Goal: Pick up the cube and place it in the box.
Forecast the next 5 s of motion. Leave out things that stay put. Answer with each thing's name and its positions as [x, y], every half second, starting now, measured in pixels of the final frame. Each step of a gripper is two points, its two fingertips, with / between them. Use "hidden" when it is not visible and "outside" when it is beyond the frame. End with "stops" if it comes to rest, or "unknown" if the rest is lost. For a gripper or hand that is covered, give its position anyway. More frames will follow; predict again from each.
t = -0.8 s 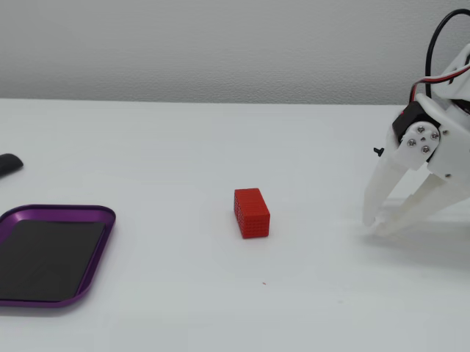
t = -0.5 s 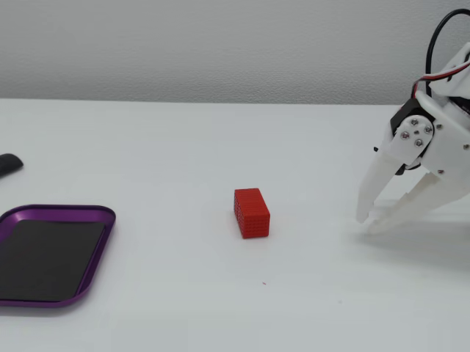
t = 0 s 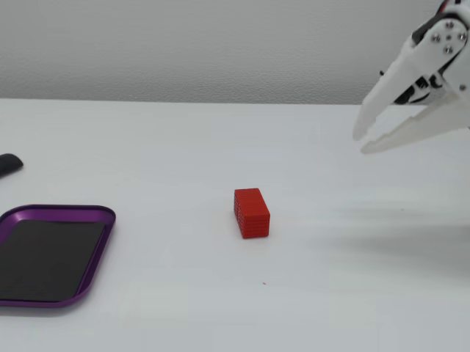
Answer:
red block: [252, 213] [252, 213] [252, 213] [252, 213] [252, 213] [265, 212] [252, 158] [189, 46] [106, 109] [41, 209] [46, 247]
white robot gripper: [356, 139]/[363, 151] [288, 169]/[325, 179] [219, 200]/[288, 206] [211, 207]/[283, 214] [217, 209]/[286, 216] [245, 229]/[288, 229] [231, 175]/[267, 181] [159, 41]/[189, 76] [75, 109]/[107, 140] [14, 212]/[54, 232] [46, 180]/[103, 203]

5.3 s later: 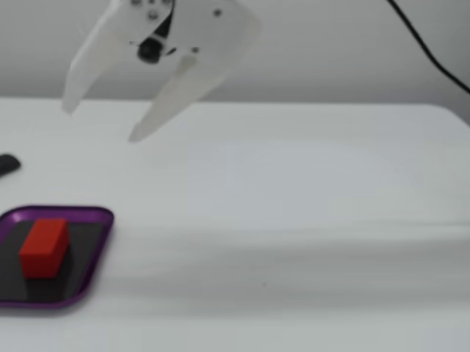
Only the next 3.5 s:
white robot gripper: [68, 111]/[132, 140] outside outside [328, 176]/[366, 208] [345, 200]/[372, 222] [367, 229]/[380, 241] [371, 235]/[381, 245] [371, 235]/[381, 245]

